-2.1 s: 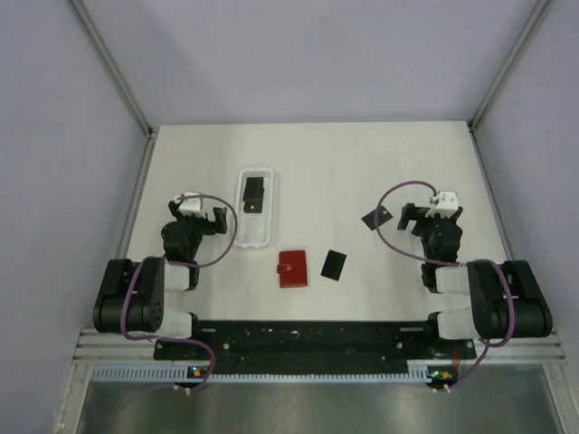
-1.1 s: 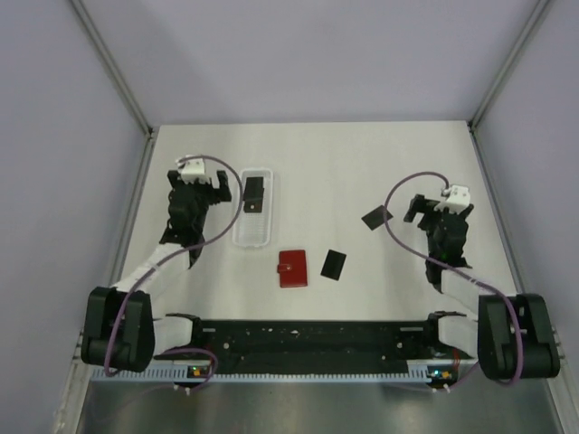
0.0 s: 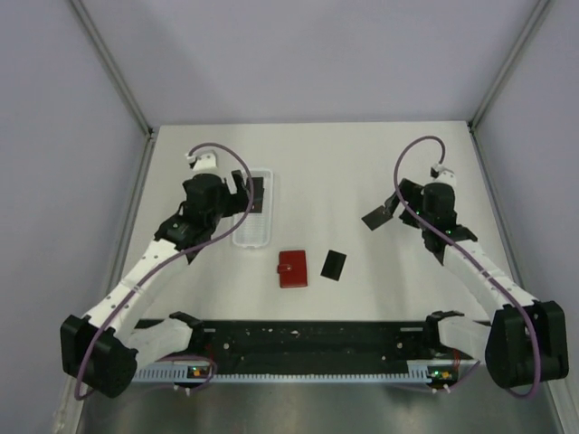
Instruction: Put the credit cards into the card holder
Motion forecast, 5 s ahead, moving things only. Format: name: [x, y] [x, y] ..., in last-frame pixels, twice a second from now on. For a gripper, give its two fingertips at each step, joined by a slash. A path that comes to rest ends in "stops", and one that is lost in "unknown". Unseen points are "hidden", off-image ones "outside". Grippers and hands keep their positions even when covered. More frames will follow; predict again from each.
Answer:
red card holder: [292, 269] [292, 269] [292, 269] [292, 269] [291, 269] [289, 271] [289, 272] [291, 276] [303, 285] [309, 288] [310, 292]
robot's left gripper: [214, 199]/[244, 193] [229, 227]/[256, 223] [235, 246]/[257, 243] [247, 258]/[266, 257] [256, 262]/[272, 261] [262, 267]/[273, 267] [271, 271]/[277, 270] [269, 269]/[276, 269] [267, 253]/[283, 257] [281, 255]/[297, 266] [301, 271]/[308, 279]
robot's right gripper: [387, 202]/[414, 212] [328, 225]/[354, 225] [319, 242]/[342, 240] [309, 251]/[327, 248] [296, 262]/[310, 260] [292, 265]/[301, 265] [293, 266]/[299, 266] [300, 269]/[300, 269] [307, 273]/[307, 273] [312, 277]/[312, 277] [313, 278]/[313, 278]

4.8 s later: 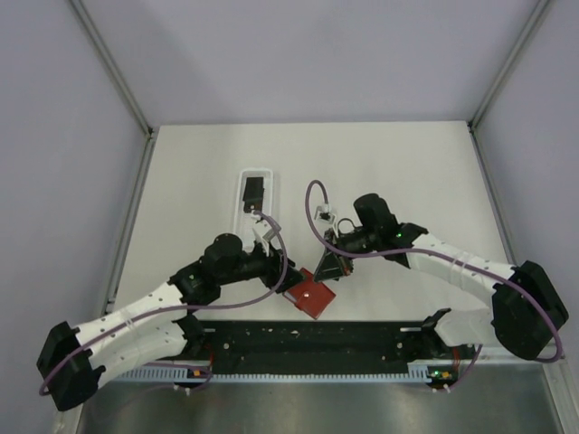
red card holder: [309, 293] [310, 289] [292, 256] [294, 248] [295, 245] [297, 238] [302, 259] [309, 277] [310, 280] [310, 280] [303, 262]
robot's left gripper: [295, 265]/[306, 277] [305, 275]/[305, 275] [277, 246]/[277, 246] [278, 239]/[278, 239] [279, 237]/[279, 237] [268, 232]/[278, 232] [265, 220]/[280, 233] [295, 253]/[301, 267] [304, 268]/[305, 275] [308, 270]/[309, 277] [305, 263]/[305, 263]
robot's right gripper: [312, 279]/[312, 279] [313, 273]/[314, 267] [316, 257]/[328, 248] [311, 242]/[321, 239] [307, 240]/[314, 240] [308, 238]/[308, 238] [313, 247]/[313, 247] [318, 268]/[318, 268] [319, 270]/[319, 270] [319, 270]/[319, 270] [318, 254]/[322, 245]

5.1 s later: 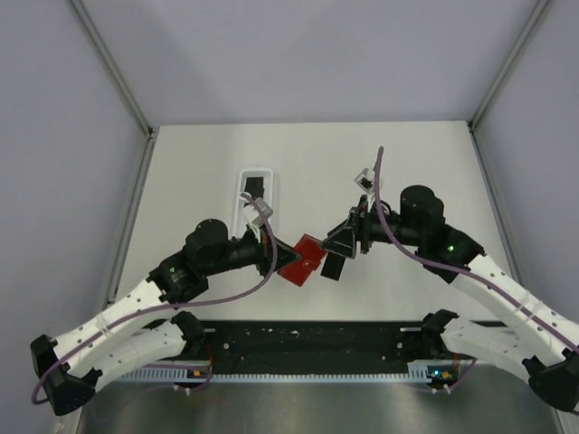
red card holder: [302, 259] [280, 233] [279, 233] [282, 235] [281, 235] [281, 232] [288, 234] [302, 238] [308, 249] stops
robot's left gripper: [299, 254]/[299, 254] [272, 224]/[272, 224] [274, 229]/[274, 229] [277, 232]/[277, 232] [277, 232]/[277, 232] [276, 229]/[276, 229] [285, 230]/[285, 230] [298, 230]/[298, 230] [299, 244]/[310, 244] [277, 238]/[296, 237] [265, 252]/[283, 253]
robot's right gripper: [320, 243]/[327, 234] [312, 225]/[327, 222] [295, 232]/[309, 229] [284, 236]/[299, 233] [283, 236]/[296, 234] [313, 230]/[325, 229] [325, 234]/[341, 233] [352, 247]/[363, 248] [349, 256]/[361, 256] [349, 255]/[359, 255] [336, 250]/[344, 250]

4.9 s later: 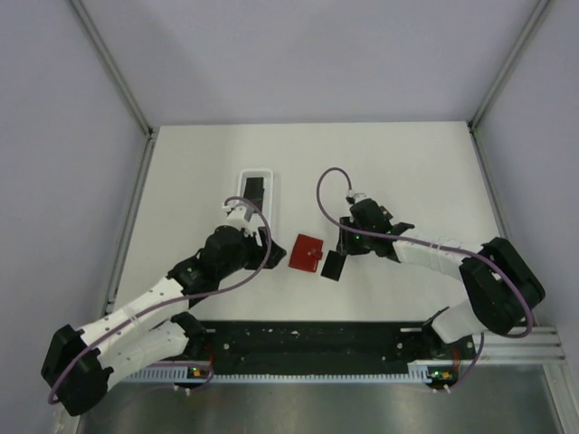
black credit card: [333, 265] [333, 266] [331, 277] [331, 289] [330, 297] [328, 304] [327, 308] [327, 309] [327, 309] [327, 309] [330, 301]
robot's left gripper: [266, 251]/[284, 251] [267, 258]/[283, 258] [268, 274]/[280, 275] [277, 280]/[289, 281] [280, 284]/[291, 285] [280, 284]/[292, 286] [281, 284]/[293, 285] [307, 295]/[318, 299] [316, 303]/[323, 306] [317, 307]/[322, 309] [318, 310]/[322, 311]
robot's right gripper: [338, 248]/[346, 247] [329, 251]/[336, 250] [323, 263]/[328, 261] [331, 274]/[337, 273] [324, 285]/[329, 284] [321, 290]/[327, 289] [328, 282]/[336, 280] [342, 310]/[351, 311] [343, 321]/[353, 323] [330, 319]/[339, 322] [329, 320]/[334, 322]

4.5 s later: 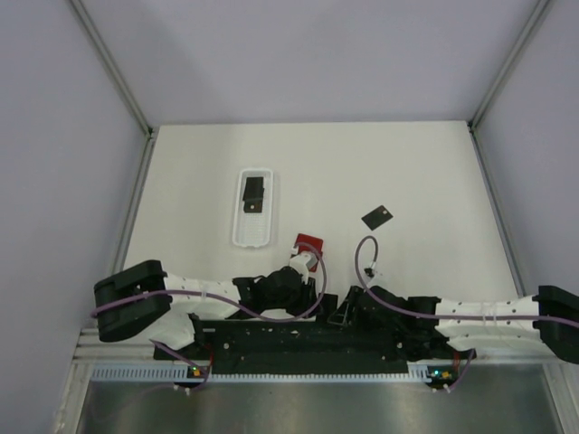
black credit card: [327, 309] [331, 301] [334, 292] [308, 266] [306, 268] [304, 270] [302, 271] [307, 258] [316, 238] [318, 251] [328, 254]
robot's left gripper: [316, 308]/[322, 310] [318, 310]/[322, 311] [300, 288]/[317, 293] [275, 251]/[292, 255] [286, 259]/[294, 264] [298, 268]/[298, 268] [301, 273]/[301, 273] [294, 263]/[301, 269] [281, 254]/[288, 255] [280, 260]/[283, 260] [281, 259]/[284, 259]
robot's right gripper: [330, 319]/[339, 322] [330, 320]/[333, 322] [336, 306]/[336, 306] [313, 280]/[313, 280] [304, 280]/[304, 280] [305, 282]/[307, 279] [305, 271]/[308, 267] [310, 258]/[310, 258] [310, 237]/[310, 237] [320, 247]/[320, 247] [331, 254]/[331, 254]

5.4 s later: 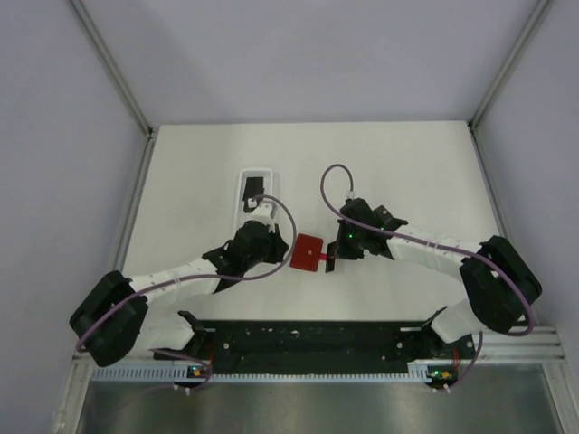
red card holder: [306, 252] [306, 252] [307, 251] [312, 250] [329, 260] [328, 262] [322, 261] [316, 261] stops
black credit card: [330, 257] [329, 257] [324, 255] [322, 254] [327, 252] [326, 263] [321, 262] [317, 260] [316, 259] [316, 258] hidden
robot's left gripper: [286, 246]/[287, 246] [293, 252]/[293, 252] [294, 251]/[294, 251] [301, 253]/[301, 253] [316, 275]/[316, 275] [304, 280]/[304, 280] [285, 273]/[285, 273] [299, 255]/[299, 255] [317, 257]/[317, 257] [318, 268]/[318, 268] [320, 277]/[320, 277]
robot's right gripper: [332, 255]/[332, 255] [331, 256]/[331, 256] [324, 252]/[324, 252] [322, 253]/[322, 253] [329, 250]/[329, 250] [327, 262]/[327, 262] [315, 262]/[315, 262] [309, 264]/[309, 264] stops

